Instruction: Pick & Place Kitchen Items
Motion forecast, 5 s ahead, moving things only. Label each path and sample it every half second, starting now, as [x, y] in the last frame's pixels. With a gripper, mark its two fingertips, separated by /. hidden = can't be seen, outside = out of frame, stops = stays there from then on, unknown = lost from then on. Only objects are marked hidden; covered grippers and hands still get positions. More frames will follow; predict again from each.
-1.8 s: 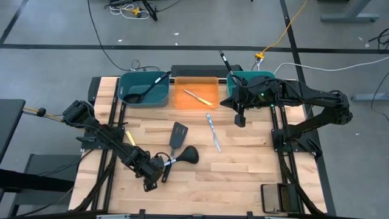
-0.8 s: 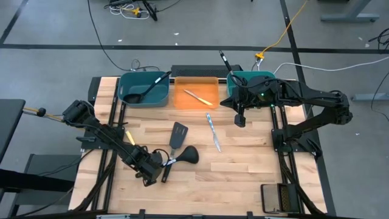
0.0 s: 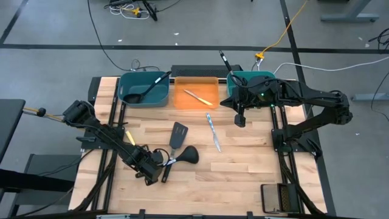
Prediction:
black ladle with silver neck: [172, 161] [172, 161] [172, 161] [172, 161] [172, 161] [172, 163] [171, 161] [168, 157] [165, 150] [161, 134] [156, 117]
robot's left gripper: [151, 162]/[155, 173] [152, 162]/[155, 173] [152, 165]/[155, 176] [152, 166]/[155, 176] [152, 169]/[154, 175] [152, 170]/[154, 175] [151, 171]/[152, 176] [148, 168]/[149, 174] [147, 155]/[148, 161] [140, 139]/[141, 144] [142, 126]/[144, 131]

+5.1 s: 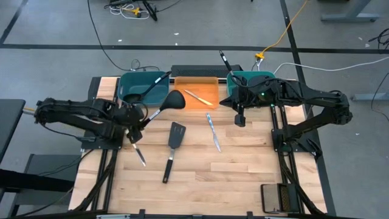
black ladle with silver neck: [156, 114] [155, 107] [151, 97] [147, 90] [144, 89] [140, 89] [137, 89] stops
robot's left gripper: [141, 124]/[143, 129] [141, 117]/[143, 122] [138, 110]/[140, 114] [131, 101]/[133, 105] [124, 97]/[127, 102] [119, 92]/[121, 97] [118, 93]/[120, 98] [116, 95]/[118, 100] [117, 94]/[119, 99] [119, 94]/[121, 99] [118, 100]/[120, 105]

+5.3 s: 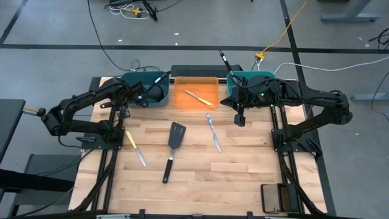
robot's left gripper: [118, 100]/[119, 105] [116, 95]/[117, 100] [117, 93]/[118, 99] [116, 90]/[118, 99] [120, 83]/[124, 92] [131, 82]/[136, 91] [146, 92]/[150, 101] [153, 100]/[156, 110] [154, 104]/[157, 114] [157, 106]/[160, 116] [160, 112]/[161, 121]

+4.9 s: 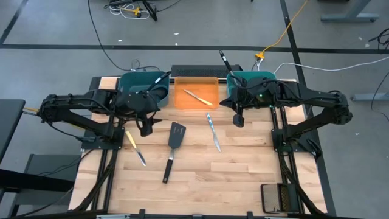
robot's left gripper: [160, 110]/[161, 120] [160, 119]/[161, 123] [160, 120]/[160, 122] [160, 122]/[160, 122] [160, 127]/[160, 127] [162, 134]/[162, 134] [165, 136]/[165, 137] [166, 134]/[164, 139] [167, 129]/[164, 139] [165, 128]/[162, 139] [166, 135]/[162, 146]
robot's right gripper: [220, 104]/[220, 103] [217, 112]/[217, 112] [217, 117]/[217, 117] stops

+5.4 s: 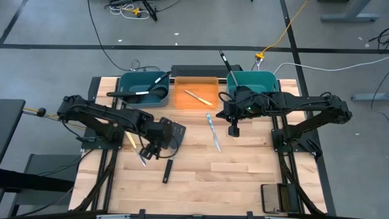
robot's left gripper: [167, 138]/[161, 149] [169, 145]/[161, 156] [170, 143]/[161, 156] [170, 143]/[162, 155] [171, 142]/[166, 155] [176, 138]/[172, 148] [170, 133]/[169, 137] [165, 124]/[165, 124] [153, 111]/[153, 111] [147, 106]/[147, 106] [147, 106]/[147, 106]
robot's right gripper: [216, 116]/[216, 116] [216, 116]/[216, 116] [216, 116]/[216, 116] [216, 116]/[216, 116] [217, 116]/[217, 116] [216, 115]/[216, 115] [216, 115]/[216, 114] [212, 117]/[212, 116] [207, 122]/[208, 121] [208, 119]/[210, 116] [211, 125]/[216, 118]

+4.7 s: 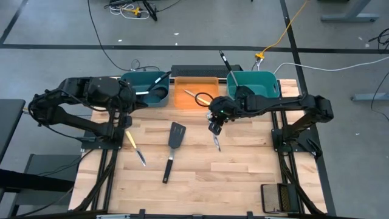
robot's right gripper: [209, 120]/[212, 115] [211, 127]/[216, 120] [208, 130]/[214, 123] [208, 131]/[214, 125] [209, 129]/[214, 121] [209, 128]/[214, 120] [210, 131]/[215, 124] [211, 130]/[214, 125] [211, 130]/[213, 127] stops

